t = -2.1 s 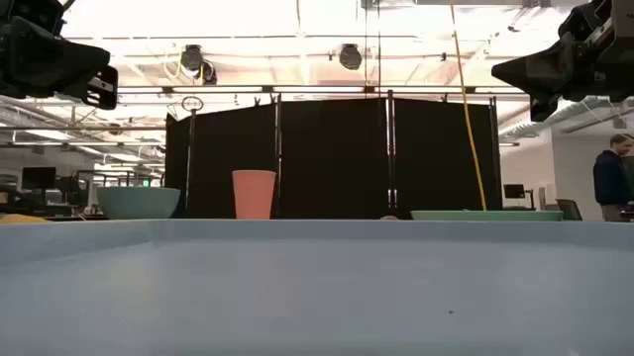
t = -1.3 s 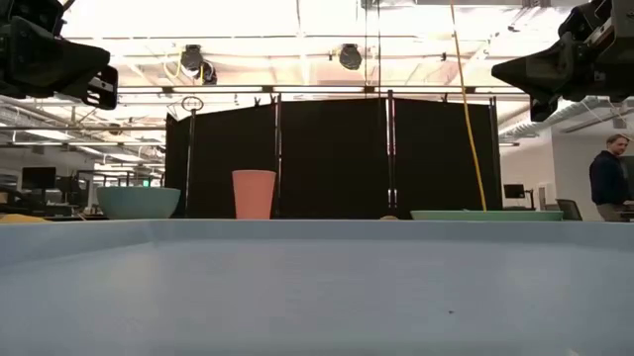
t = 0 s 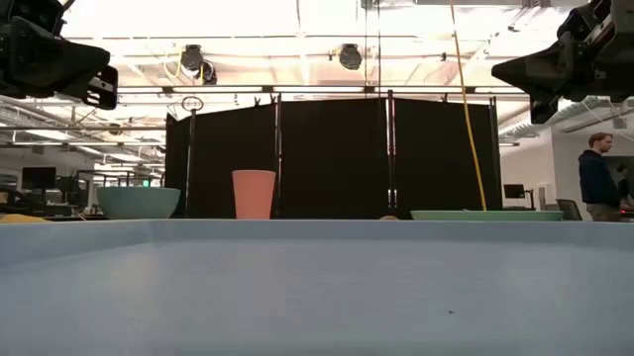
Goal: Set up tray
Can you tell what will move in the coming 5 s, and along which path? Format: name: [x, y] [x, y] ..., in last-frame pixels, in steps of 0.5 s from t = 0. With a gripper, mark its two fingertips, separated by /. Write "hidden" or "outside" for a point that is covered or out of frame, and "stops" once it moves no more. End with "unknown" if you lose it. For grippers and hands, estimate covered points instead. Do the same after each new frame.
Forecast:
robot's left gripper: [109, 57]/[105, 56] [109, 57]/[105, 56] [109, 57]/[105, 56] [109, 58]/[105, 56] [122, 50]/[119, 48] [110, 28]/[106, 26] [105, 13]/[101, 11] [109, 4]/[105, 1] [140, 36]/[139, 34] [141, 50]/[139, 49] [141, 54]/[139, 53]
robot's right gripper: [491, 100]/[491, 100] [490, 99]/[490, 99] [490, 97]/[490, 97] [492, 96]/[492, 96] [489, 109]/[489, 109] [484, 108]/[484, 108] [483, 119]/[483, 119] [475, 116]/[470, 122] [458, 123]/[455, 123] [488, 180]/[487, 175] [487, 195]/[487, 190]

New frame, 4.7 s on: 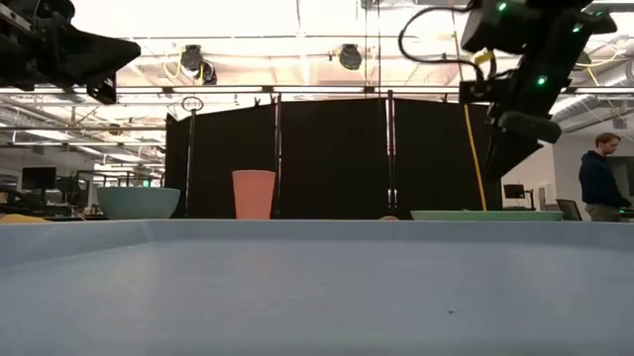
green plate: [487, 218] [487, 218] [487, 218] [487, 218] [487, 218] [487, 218] [487, 217] [482, 214] [458, 195] [424, 160] [395, 123]
robot's left gripper: [141, 51]/[139, 49] [141, 59]/[139, 57] [141, 61]/[139, 59] [141, 65]/[139, 63] [141, 65]/[139, 63] [141, 69]/[139, 68] stops
robot's right gripper: [488, 189]/[487, 183] [485, 200]/[485, 196] [484, 216]/[484, 210] [481, 217]/[482, 212] [484, 224]/[485, 219] [481, 229]/[481, 224] [481, 227]/[481, 227] [477, 222]/[477, 222] [467, 210]/[467, 210] [424, 153]/[424, 153] [425, 119]/[425, 119]

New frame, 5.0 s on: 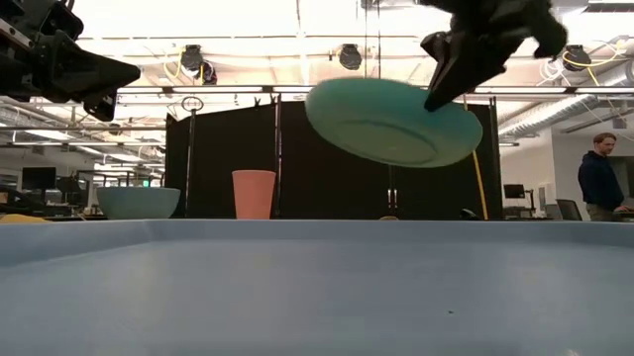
green plate: [394, 122] [389, 111] [384, 99] [416, 134] [433, 164] [442, 184] [445, 203] [443, 227] [447, 238] [453, 239] [452, 234]
robot's right gripper: [425, 116]/[425, 116] [471, 118]/[471, 118] [526, 127]/[526, 127] outside outside outside outside outside outside outside outside

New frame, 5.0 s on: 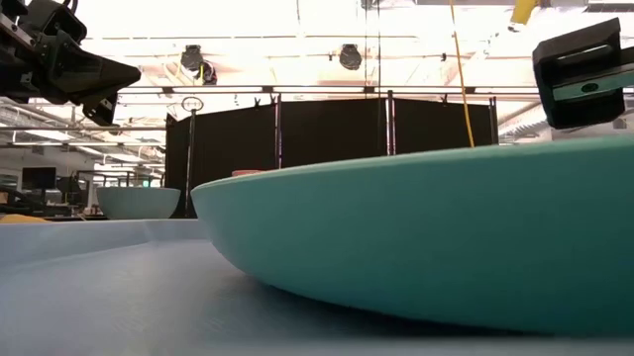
robot's left gripper: [140, 79]/[138, 78] [140, 79]/[138, 78] [140, 80]/[138, 78] [140, 80]/[138, 78] [141, 87]/[139, 85] [147, 65]/[146, 63] [152, 47]/[150, 44] [159, 58]/[158, 55] [162, 90]/[167, 73] [174, 101]/[185, 92] [172, 132]/[186, 128]
robot's right gripper: outside outside outside outside outside [627, 26]/[529, 50] outside/[446, 7] outside outside outside outside

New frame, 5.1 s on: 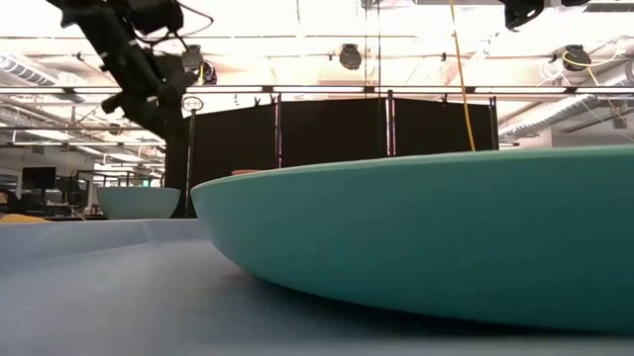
blue bowl: [139, 204] [139, 204] [139, 204] [139, 204] [139, 204] [139, 204] [142, 201] [166, 168] [194, 128] [223, 87] [250, 47]
robot's left gripper: [172, 142]/[186, 140] [160, 160]/[174, 162] [155, 179]/[169, 182] [153, 185]/[166, 188] [152, 192]/[165, 197] [159, 195]/[165, 197] [164, 194]/[164, 195] [170, 188]/[170, 188] [193, 128]/[193, 128] [234, 55]/[234, 54] [250, 6]/[250, 5]
robot's right gripper: outside outside outside outside outside/[458, 3] outside/[454, 11] stops

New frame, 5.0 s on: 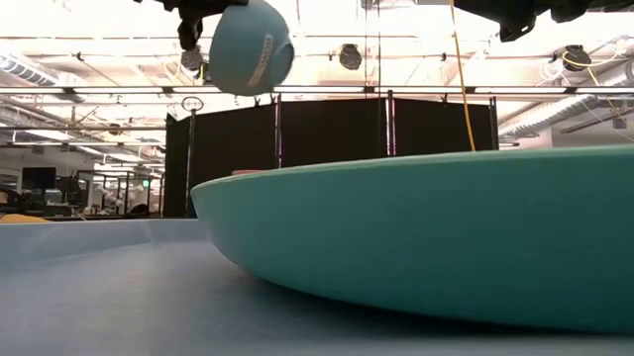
blue bowl: [250, 47] [282, 46] [295, 53] [301, 61] [319, 57] [346, 54] [377, 61] [411, 75] [435, 88] [444, 100] [452, 111]
robot's left gripper: [250, 6]/[250, 5] outside outside outside outside outside [341, 45]/[340, 44] [372, 36]/[371, 35] [405, 6]/[404, 4] [420, 55]/[419, 54] [398, 80]/[397, 79]
robot's right gripper: outside/[453, 14] outside/[453, 14] outside/[453, 14] outside/[453, 14] outside/[453, 14] [462, 9]/[450, 22] [459, 23]/[449, 34] [466, 44]/[455, 54] [475, 58]/[463, 70] [484, 50]/[469, 64] [483, 51]/[469, 64]

